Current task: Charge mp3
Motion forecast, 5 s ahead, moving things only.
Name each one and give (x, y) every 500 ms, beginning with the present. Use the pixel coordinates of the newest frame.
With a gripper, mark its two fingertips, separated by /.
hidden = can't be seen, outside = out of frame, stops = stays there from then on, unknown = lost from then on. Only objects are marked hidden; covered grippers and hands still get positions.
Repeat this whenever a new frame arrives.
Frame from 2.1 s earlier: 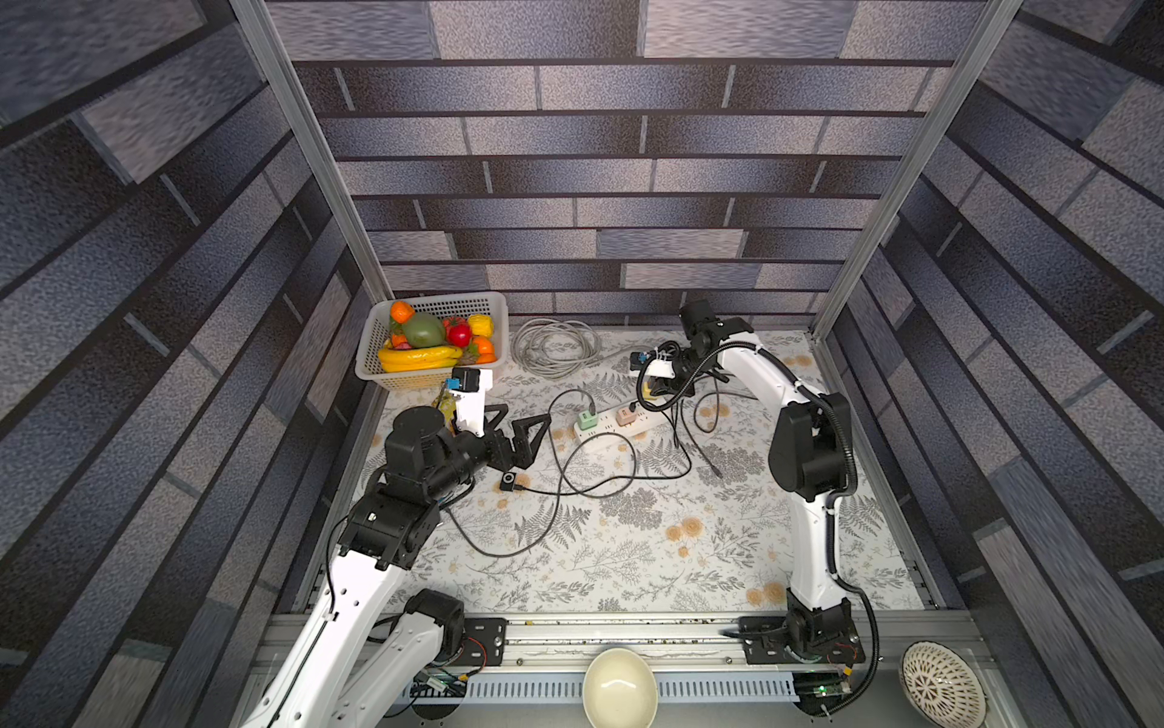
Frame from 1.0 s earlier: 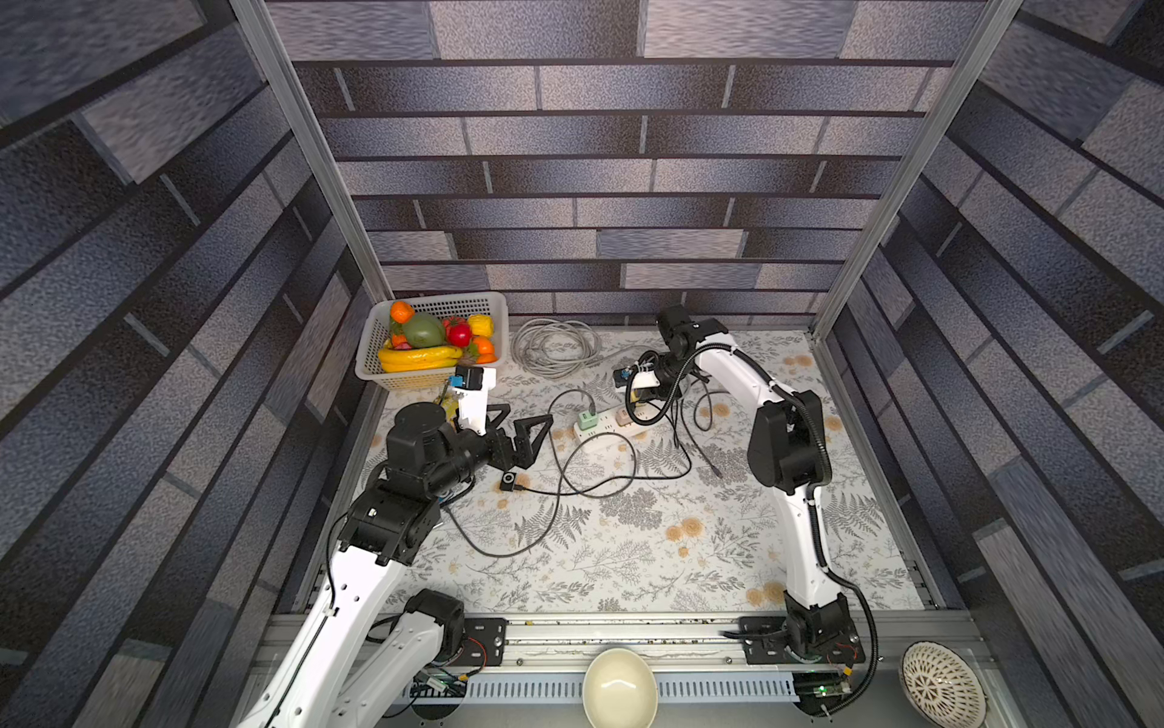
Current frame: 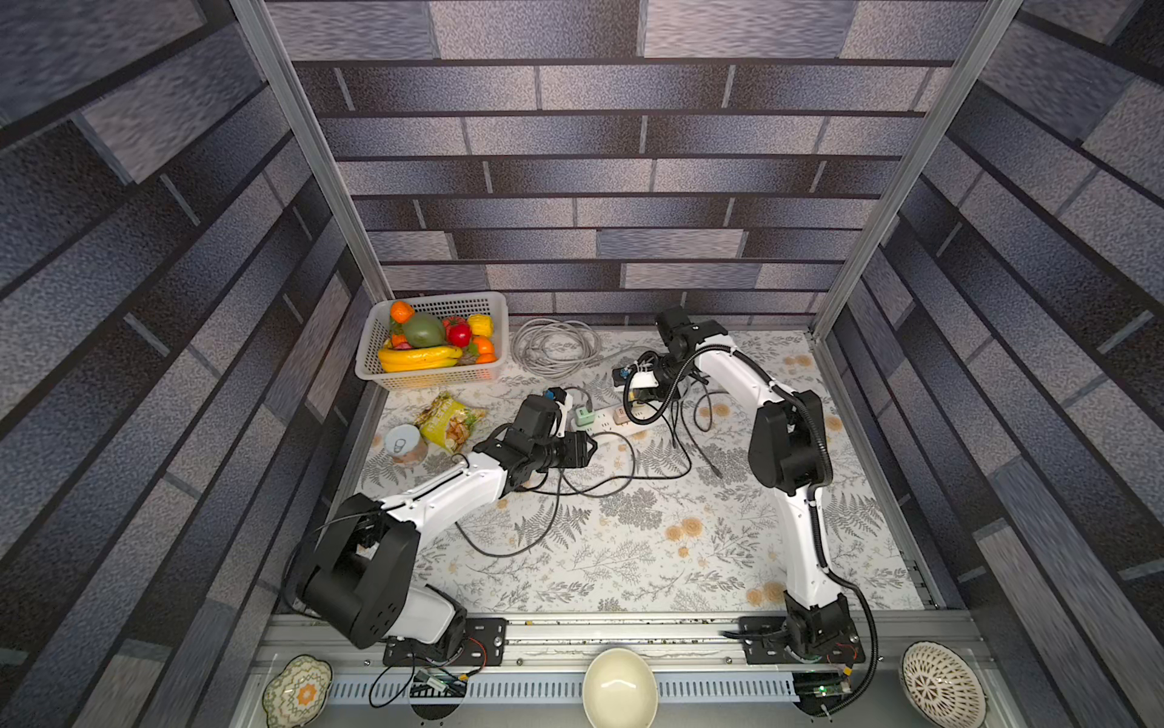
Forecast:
robot's left gripper: (573, 447)/(597, 447) (584, 436)/(598, 434) (579, 433)/(596, 432) (564, 397)/(587, 395) (532, 400)/(559, 397) (520, 401)/(551, 396) (516, 406)/(551, 401) (519, 398)/(554, 395) (544, 415)/(581, 421) (534, 424)/(572, 432) (533, 429)/(571, 436)
robot's right gripper: (639, 404)/(637, 395) (638, 410)/(636, 401) (636, 412)/(635, 402) (635, 414)/(636, 405) (636, 419)/(639, 405) (643, 429)/(649, 406) (656, 453)/(666, 431) (672, 464)/(695, 458) (720, 496)/(739, 497) (726, 495)/(742, 496) (720, 498)/(726, 498)

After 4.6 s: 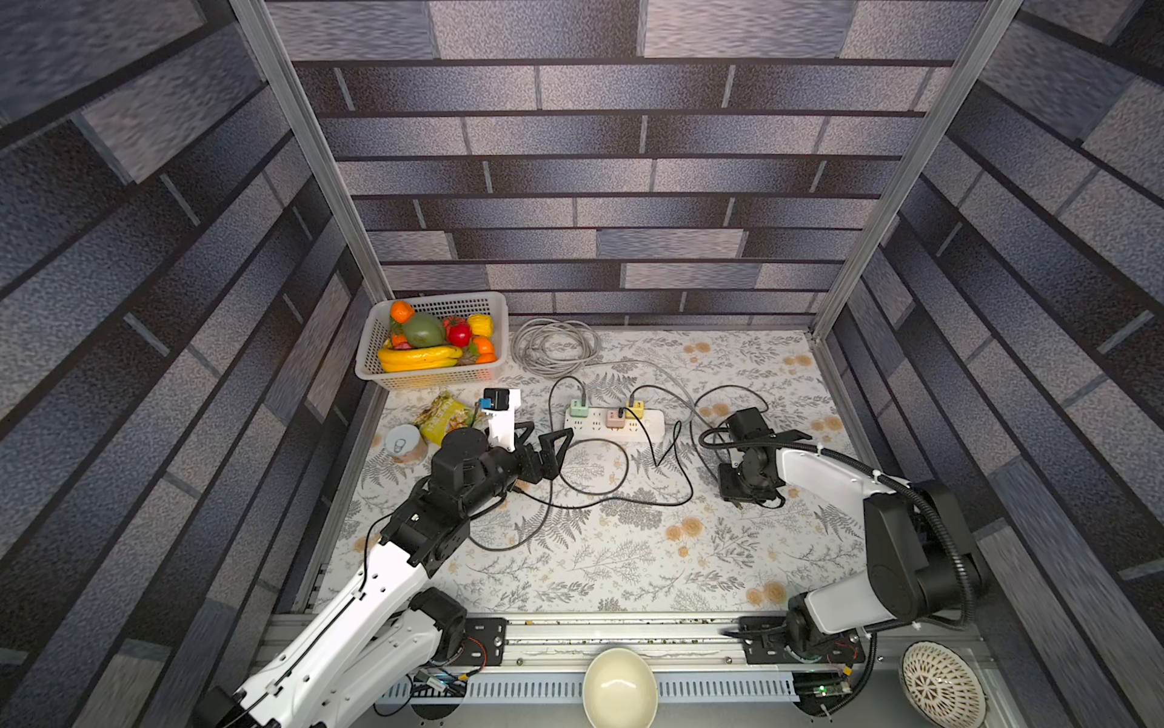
grey USB cable: (695, 431) (694, 431) (690, 428) (680, 416) stops
robot's left gripper: (534, 426)/(572, 433) (533, 429)/(571, 436) (560, 438)/(591, 444) (623, 419)/(639, 419) (653, 403)/(660, 399) (663, 400)/(667, 396) (669, 402)/(670, 400) (655, 393)/(656, 392) (625, 393)/(626, 392) (629, 404)/(629, 402) (633, 407)/(633, 405)
robot's right gripper: (724, 495)/(739, 496) (721, 500)/(723, 500) (695, 466)/(696, 467) (676, 405)/(677, 406) (672, 390)/(672, 391) (673, 390)/(673, 391) (673, 392)/(673, 392) (674, 394)/(677, 403) (656, 400)/(651, 406) (646, 403)/(641, 408) (640, 395)/(636, 399)

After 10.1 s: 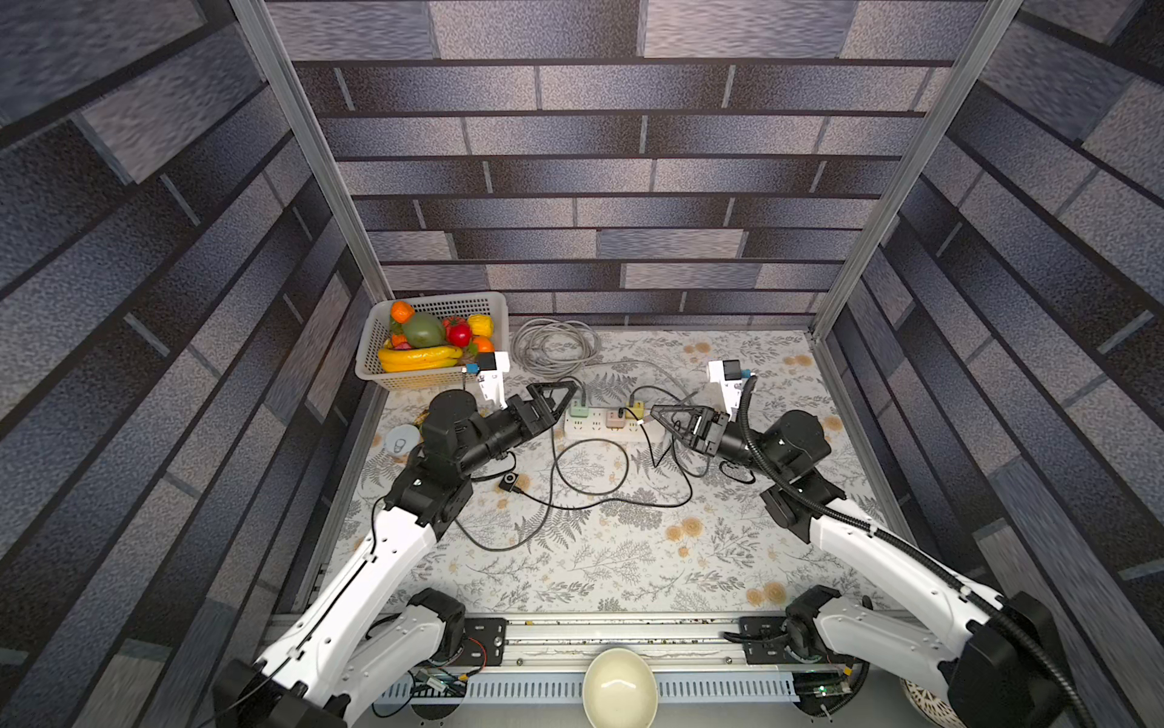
robot's left gripper: (554, 401)/(575, 387) (449, 459)/(497, 441) (412, 485)/(460, 461) (412, 509)/(454, 477) (427, 536)/(454, 504) (425, 537)/(448, 511) (425, 534)/(442, 515) (427, 524)/(437, 511) (437, 518)/(446, 507) (468, 534)/(478, 523) (463, 562)/(483, 543)
robot's right gripper: (652, 410)/(652, 410) (661, 421)/(661, 421) (662, 431)/(663, 430) (653, 439)/(653, 439) (649, 439)/(649, 439) stops

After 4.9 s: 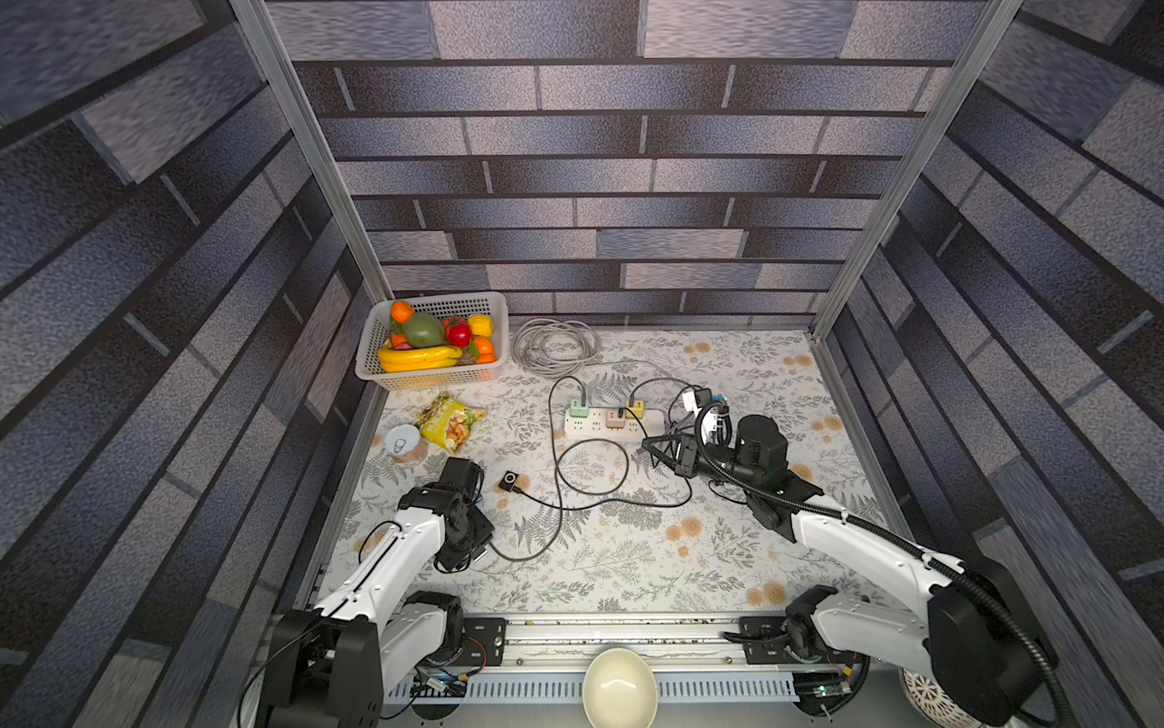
silver mp3 player: hidden hidden hidden hidden hidden (529, 450) (569, 437) (576, 426) stops
robot's left gripper: (467, 557)/(482, 543) (458, 563)/(481, 541) (460, 558)/(479, 541) (467, 553)/(480, 541) (486, 524)/(496, 514) (522, 450)/(528, 447) (566, 435)/(570, 432) (571, 422)/(575, 419) stops
robot's right gripper: (643, 443)/(643, 443) (642, 443)/(643, 443) (642, 443)/(643, 443) (642, 444)/(642, 444) (642, 443)/(643, 443) (645, 409)/(646, 409) (609, 411)/(610, 410) (587, 424)/(588, 423) stops

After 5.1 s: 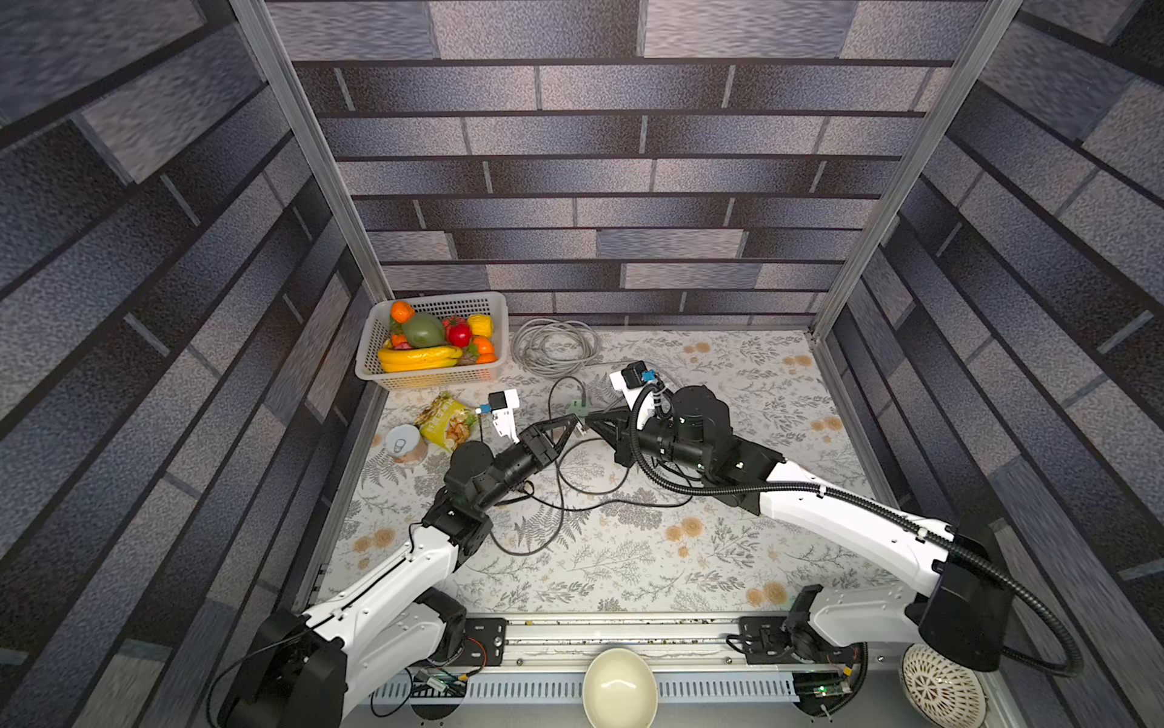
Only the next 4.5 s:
grey USB cable: hidden hidden hidden hidden (627, 418) (655, 454) (657, 463) stops
silver mp3 player: (578, 420) (573, 415) (573, 415) (570, 419) (564, 451) (581, 520) (579, 537) stops
robot's left gripper: (573, 422)/(577, 418) (569, 418)/(574, 414) (567, 417)/(572, 411) (572, 418)/(577, 412) (550, 452)/(558, 444) (579, 519)/(592, 518) (574, 531)/(587, 534) (567, 521)/(605, 526) (425, 428)/(466, 404) (421, 449)/(466, 434)
robot's right gripper: (586, 420)/(587, 419) (579, 416)/(580, 415) (576, 416)/(577, 415) (575, 421)/(583, 414) (617, 476)/(636, 454) (666, 461)/(701, 444) (676, 450)/(715, 438) (686, 441)/(728, 431) (755, 424)/(806, 432) (746, 436)/(794, 440)

